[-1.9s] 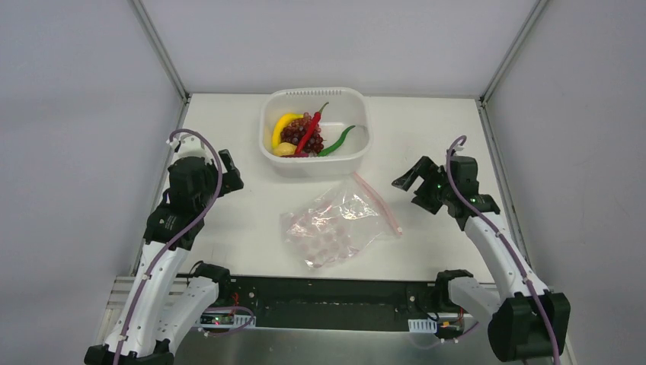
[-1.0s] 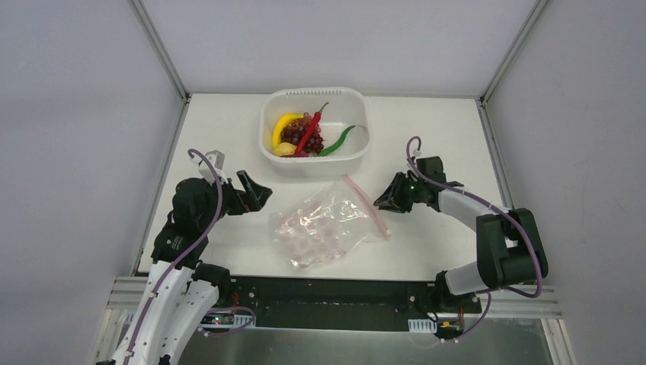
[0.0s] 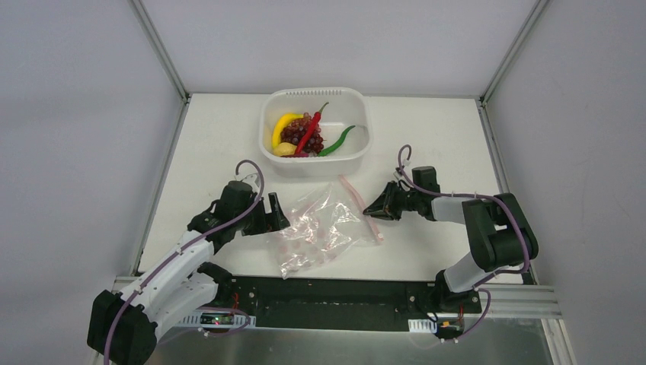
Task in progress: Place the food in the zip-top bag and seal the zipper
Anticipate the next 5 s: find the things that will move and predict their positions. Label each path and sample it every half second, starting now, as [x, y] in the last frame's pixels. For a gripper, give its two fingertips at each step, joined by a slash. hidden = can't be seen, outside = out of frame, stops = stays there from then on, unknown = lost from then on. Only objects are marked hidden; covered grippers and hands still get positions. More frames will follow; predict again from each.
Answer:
clear zip-top bag: [327, 226] [331, 222] [355, 202] [365, 196] [360, 198] [359, 200] [358, 202] [360, 200] [356, 200] [360, 198] [406, 183]
robot's left gripper: [267, 227]/[288, 223] [265, 220]/[289, 216] [281, 189]/[306, 189] [306, 183]/[330, 184] [318, 187]/[342, 186] [328, 190]/[340, 189] [335, 189]/[335, 189] [339, 183]/[339, 183] [342, 186]/[342, 186] [338, 185]/[338, 185] [388, 152]/[388, 152]
robot's right gripper: [363, 212]/[364, 213] [366, 210]/[366, 210] [389, 177]/[389, 177] [377, 185]/[377, 185] [350, 209]/[350, 209] [344, 211]/[344, 211] [337, 218]/[345, 215] [351, 191]/[361, 190] [361, 186]/[364, 186] [371, 181]/[371, 181] [427, 158]/[427, 158]

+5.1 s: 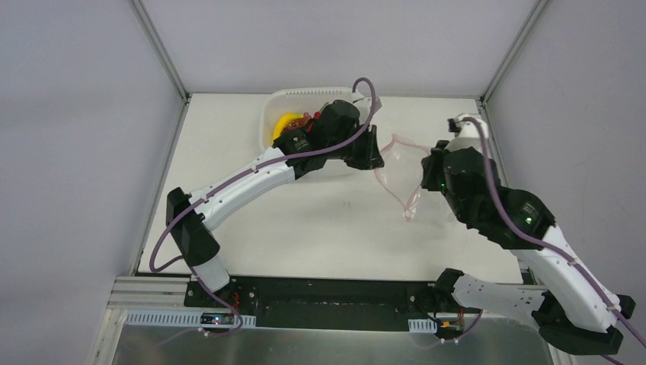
clear zip-top bag: [415, 179] [393, 197] [398, 195] [406, 192] [412, 189] [407, 191] [403, 193] stops
white plastic basket: [315, 131] [315, 131] [301, 148] [286, 167] [273, 184] [271, 187] stops
red chili pepper: [310, 129] [310, 129] [296, 145] [280, 164] [266, 179] [265, 186] [263, 191] [263, 191] [263, 192] [261, 186] [280, 177]
dark red grape bunch: [303, 135] [303, 135] [290, 153] [276, 175] [263, 193] [260, 196] stops
small light red grape bunch: [301, 122] [301, 122] [287, 140] [272, 160] [258, 177] [257, 181] [256, 184] hidden hidden [256, 184] [256, 184]
yellow banana: [283, 127] [283, 127] hidden hidden hidden hidden [231, 193] stops
robot's left gripper: [382, 162]/[382, 162] [338, 177]/[356, 179] [287, 136]/[315, 139] [274, 172]/[301, 172] [248, 218]/[275, 213] [251, 188]/[274, 184] [258, 177]/[275, 176] [260, 182]/[271, 182] [263, 184]/[269, 184] [261, 169]/[262, 169] [273, 157]/[274, 157]
robot's right gripper: [421, 159]/[421, 159] [373, 191]/[373, 191] [384, 187]/[384, 187] [388, 183]/[388, 183] [393, 180]/[393, 180] [383, 185]/[383, 185] [379, 186]/[379, 186] [378, 188]/[378, 188] [377, 188]/[377, 188] [376, 186]/[376, 186] [376, 183]/[376, 183]

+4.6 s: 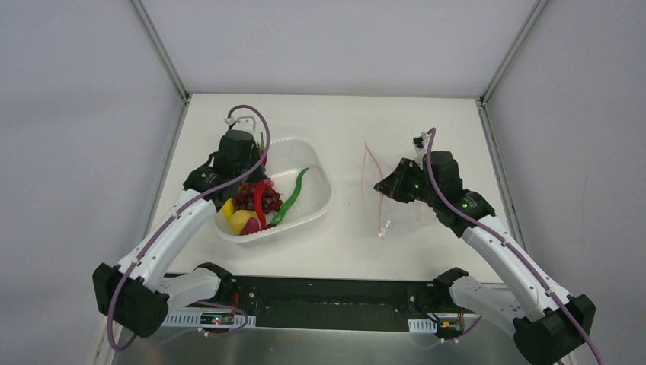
clear zip-top bag: [401, 192] [400, 189] [399, 187] [397, 187] [395, 185] [393, 185] [391, 186] [389, 171] [379, 187] stops
red chili pepper: [260, 186] [288, 174] [316, 163] [334, 158] [340, 161] [348, 167] [355, 174] [349, 159] [344, 153] [345, 171] [352, 175]
robot's left gripper: [261, 168]/[262, 168] [274, 156]/[274, 156] [304, 145]/[305, 145] [325, 140]/[326, 139] [333, 147]/[333, 146] [344, 153]/[344, 153] [355, 162]/[356, 162] [348, 151]/[349, 151] [333, 135]/[334, 135] [339, 152]/[340, 152] [350, 156]/[352, 156]
robot's right gripper: [376, 186]/[376, 186] [376, 183]/[376, 183] [375, 179]/[375, 179] [371, 180]/[371, 180] [370, 180]/[370, 180] [369, 172]/[369, 172] [365, 171]/[365, 171] [364, 170]/[364, 170] [364, 165]/[364, 165] stops

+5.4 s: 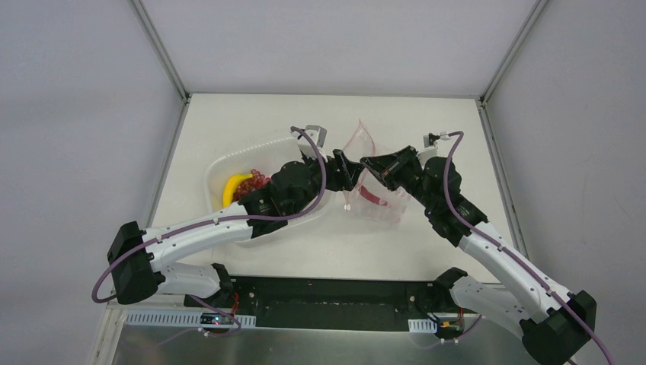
clear zip-top bag: [376, 179] [376, 177] [382, 180] [389, 184] [389, 186] [389, 189] [385, 191] [383, 192] stops
red chili pepper: [361, 190] [364, 194] [372, 196] [381, 199] [381, 200] [381, 201] [385, 206] [383, 207] [379, 207] stops
dark red grape bunch: [257, 199] hidden hidden [257, 199] [257, 199] [257, 199] [257, 199] [258, 200] [258, 201] [258, 202] [279, 190]
robot's left gripper: [342, 161]/[361, 164] [321, 155]/[346, 160] [331, 163]/[354, 168] [347, 171]/[361, 175] [346, 177]/[346, 177] [339, 177]/[345, 178] [306, 172]/[334, 179] [251, 178]/[281, 177] [232, 198]/[261, 195] [246, 199]/[257, 199] [262, 192]/[262, 192]
robot's right gripper: [362, 159]/[362, 159] [369, 153]/[369, 153] [365, 158]/[365, 158] [370, 162]/[370, 162] [387, 176]/[387, 176] [385, 176]/[385, 176] [368, 174]/[368, 174] [362, 175]/[362, 175] [359, 178]/[359, 178] stops

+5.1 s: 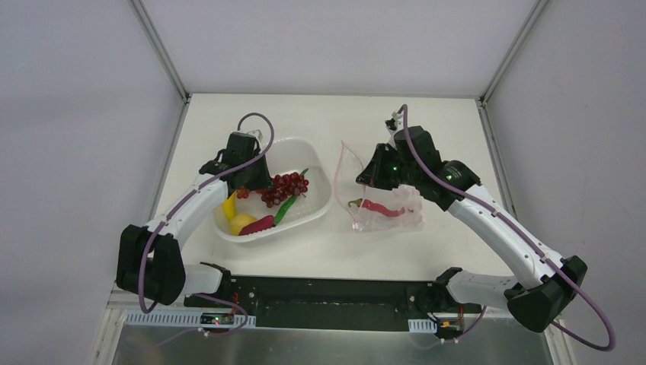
red chili pepper: [378, 208] [378, 208] [377, 208] [376, 208] [376, 208] [375, 206] [371, 203] [368, 202] [360, 214] [375, 205] [363, 221]
dark red grape bunch: [284, 188] [283, 189] [283, 190] [279, 187] [275, 175] [296, 162] [333, 151] [350, 150] [350, 153] [346, 163] [347, 163]
robot's left gripper: [272, 184]/[272, 184] [267, 190]/[289, 186] [280, 186]/[281, 186] [270, 173]/[270, 173] [266, 165]/[267, 165] [294, 154]/[294, 154] [321, 139]/[321, 139] [337, 137]/[337, 137] [334, 145]/[334, 145] [329, 158]/[329, 157] [338, 159]/[339, 158]
robot's right gripper: [358, 179]/[358, 179] [357, 179]/[357, 179] [356, 179]/[356, 179] [356, 180]/[356, 180] [355, 179]/[355, 179] [354, 177]/[354, 177] [354, 173]/[354, 173] [354, 168]/[354, 168] [362, 160]/[362, 160] [366, 156]/[366, 156] [358, 162]/[358, 162]

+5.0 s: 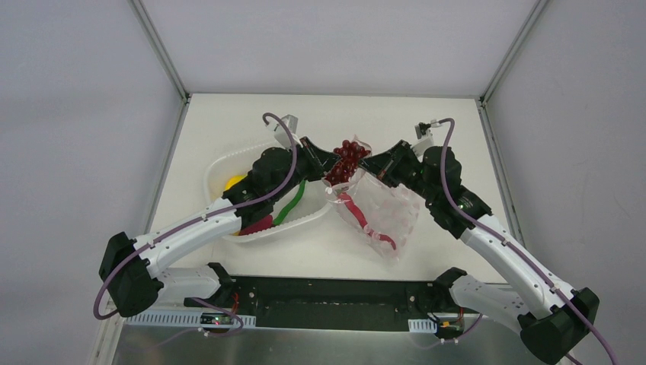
clear zip-top bag: [376, 202] [384, 193] [378, 188] [371, 183] stops
red chili pepper: [362, 221] [384, 214] [378, 210] [367, 202] stops
dark red grape bunch: [347, 162] [353, 173] [360, 184] [379, 186] stops
small light red grape bunch: hidden hidden hidden hidden hidden [255, 188] [255, 188] [255, 188] [256, 188] [262, 189] [275, 184]
purple sweet potato: [256, 225] [256, 225] [256, 225] [256, 225] [256, 225] [256, 225] [256, 225] [256, 225] [256, 225] [253, 228] [243, 231]
robot's left gripper: [338, 156]/[338, 156] [351, 170]/[351, 170] [353, 177]/[356, 178] [334, 164]/[354, 171] [288, 168]/[317, 174] [245, 171]/[276, 168] [240, 189]/[267, 182] [246, 188]/[266, 178] [254, 185]/[262, 180] [263, 184]/[263, 183] [278, 182]/[278, 181]

